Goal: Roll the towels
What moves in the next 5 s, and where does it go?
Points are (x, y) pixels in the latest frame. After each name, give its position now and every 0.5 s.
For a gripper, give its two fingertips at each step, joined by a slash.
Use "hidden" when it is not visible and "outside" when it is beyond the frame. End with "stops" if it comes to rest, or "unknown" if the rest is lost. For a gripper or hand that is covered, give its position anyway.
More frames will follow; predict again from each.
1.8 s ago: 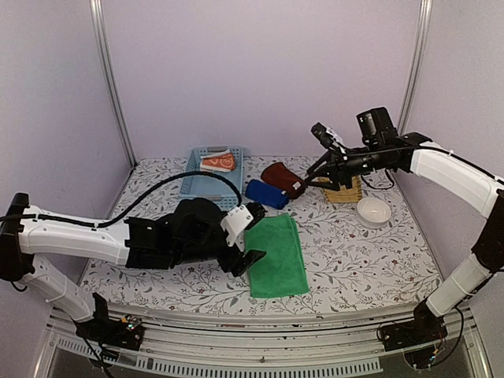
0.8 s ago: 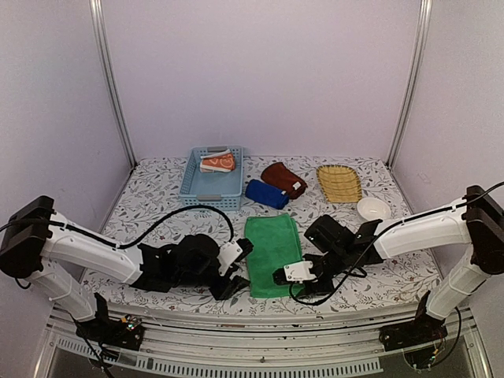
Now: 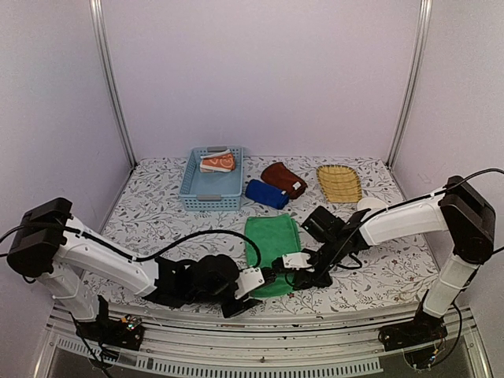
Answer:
robot's left gripper: (255, 286)/(261, 302) (273, 287)/(277, 302) (274, 291)/(274, 292) (272, 288)/(272, 289) (271, 289)/(271, 290) (249, 287)/(252, 292) (269, 290)/(271, 302) (272, 288)/(274, 300) (272, 290)/(273, 292) stops
robot's right gripper: (295, 288)/(294, 285) (299, 287)/(299, 285) (301, 288)/(300, 286) (301, 286)/(300, 285) (301, 287)/(301, 287) (300, 285)/(300, 286) (302, 285)/(302, 286) (302, 285)/(303, 286) (305, 281)/(306, 283) (329, 255)/(328, 248) (309, 296)/(305, 282)

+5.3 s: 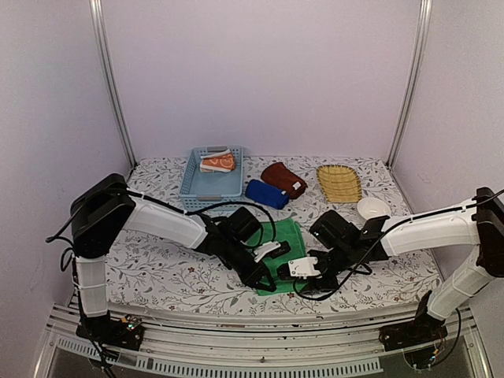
green towel: (281, 257) (280, 258) (280, 265) (280, 262) (281, 262) (281, 262) (282, 264) (284, 269) (284, 270) (282, 271) (279, 272)
robot's left gripper: (273, 289)/(273, 289) (271, 288)/(271, 288) (265, 291)/(265, 291) (264, 281)/(264, 281) (259, 261)/(263, 268) (269, 281)/(272, 296) (270, 284)/(271, 292) (275, 295)/(275, 297) (274, 292)/(275, 294) (273, 295)/(274, 296) (270, 294)/(271, 295)
robot's right gripper: (300, 293)/(297, 279) (297, 289)/(295, 282) (297, 292)/(296, 290) (297, 285)/(297, 285) (300, 285)/(300, 285) (300, 285)/(300, 285) (300, 285)/(300, 285) (316, 240)/(314, 235) (317, 290)/(313, 279) (297, 300)/(292, 286) (289, 295)/(288, 292)

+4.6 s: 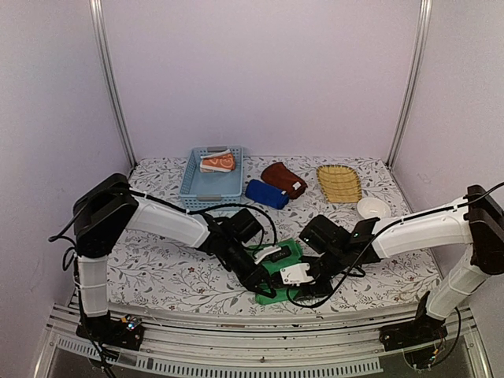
green towel: (282, 272) (278, 272) (273, 281) (273, 280) (274, 280) (277, 281) (279, 278) (277, 279) (274, 280) (269, 285) (267, 284)
robot's left gripper: (273, 295)/(273, 296) (265, 292)/(269, 296) (238, 279)/(246, 291) (267, 287)/(271, 306) (273, 295)/(274, 302) (276, 292)/(277, 298) (280, 290)/(281, 292) (277, 291)/(278, 293) (276, 292)/(277, 293) (255, 286)/(260, 294) (234, 265)/(244, 281)
robot's right gripper: (294, 300)/(291, 287) (287, 297)/(286, 294) (283, 298)/(282, 297) (282, 296)/(281, 296) (282, 296)/(282, 296) (296, 248)/(295, 246) (317, 237)/(316, 226) (299, 295)/(294, 279) (289, 296)/(286, 288) (282, 300)/(280, 296) (280, 294)/(279, 292)

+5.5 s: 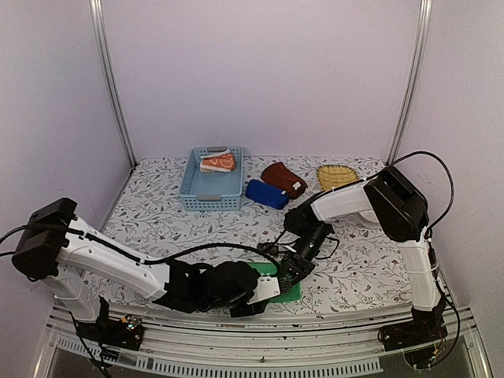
green towel: (268, 283) (269, 282) (271, 280) (275, 277) (275, 276) (270, 277) (261, 280) (260, 281) (260, 281) (260, 281) (265, 277)
robot's left gripper: (262, 279)/(267, 301) (269, 287)/(271, 301) (270, 286)/(272, 294) (277, 280)/(279, 284) (276, 279)/(278, 281) (273, 277)/(277, 280) (240, 274)/(249, 282) (226, 270)/(238, 283) (253, 287)/(263, 309) (258, 279)/(264, 301) (262, 272)/(268, 289)
robot's right gripper: (281, 292)/(280, 291) (281, 292)/(280, 292) (300, 257)/(295, 249) (313, 265)/(309, 249) (292, 292)/(287, 271) (281, 287)/(278, 274) (270, 289)/(268, 280) (268, 288)/(266, 282) (267, 283)/(265, 280) (268, 283)/(267, 281) (276, 278)/(274, 277)

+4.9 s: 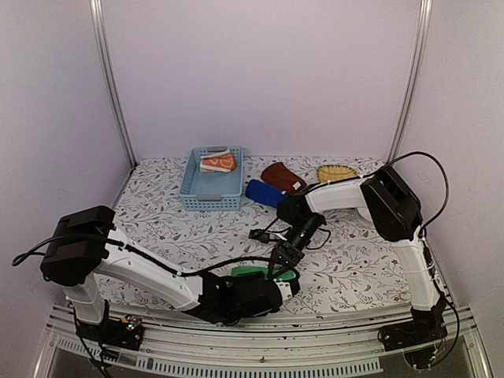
green towel: (263, 279) (272, 273) (274, 270) (276, 267) (276, 266) (270, 273) (270, 276) (271, 275) (272, 275) (275, 273) (273, 263)
robot's left gripper: (261, 275)/(266, 294) (269, 271)/(274, 282) (273, 268)/(277, 275) (274, 267)/(278, 272) (274, 267)/(277, 271) (268, 263)/(274, 272) (243, 254)/(252, 268) (263, 269)/(269, 288) (271, 272)/(273, 291) (275, 273)/(276, 284) (273, 270)/(273, 275)
robot's right gripper: (271, 281)/(270, 280) (297, 259)/(295, 257) (324, 244)/(321, 233) (309, 274)/(306, 253) (296, 275)/(294, 254) (290, 270)/(289, 263) (289, 274)/(288, 269) (288, 275)/(287, 273) (290, 274)/(289, 275) (292, 273)/(291, 275) (305, 251)/(303, 246)

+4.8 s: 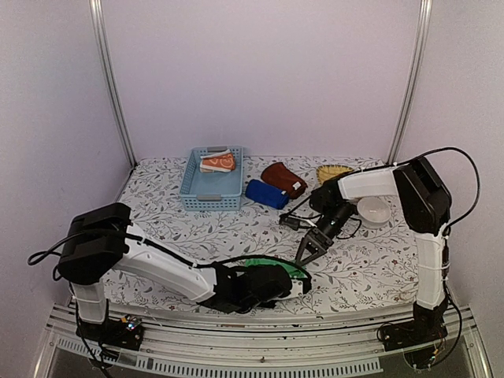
green towel: (274, 272) (269, 244) (243, 203) (221, 167) (216, 168) (214, 176) stops
robot's left gripper: (275, 274)/(276, 279) (263, 244)/(264, 249) (236, 207)/(238, 212) (210, 167)/(212, 171) (206, 167)/(207, 171) (207, 172)/(208, 175) (207, 176)/(208, 179) (207, 170)/(210, 179) (208, 168)/(212, 182) (208, 168)/(213, 184) (210, 169)/(214, 186)
robot's right gripper: (298, 265)/(296, 265) (328, 226)/(327, 213) (337, 229)/(341, 211) (337, 232)/(342, 213) (336, 232)/(342, 214) (336, 234)/(343, 216) (336, 236)/(343, 220) (335, 238)/(342, 222) (336, 239)/(343, 223) stops

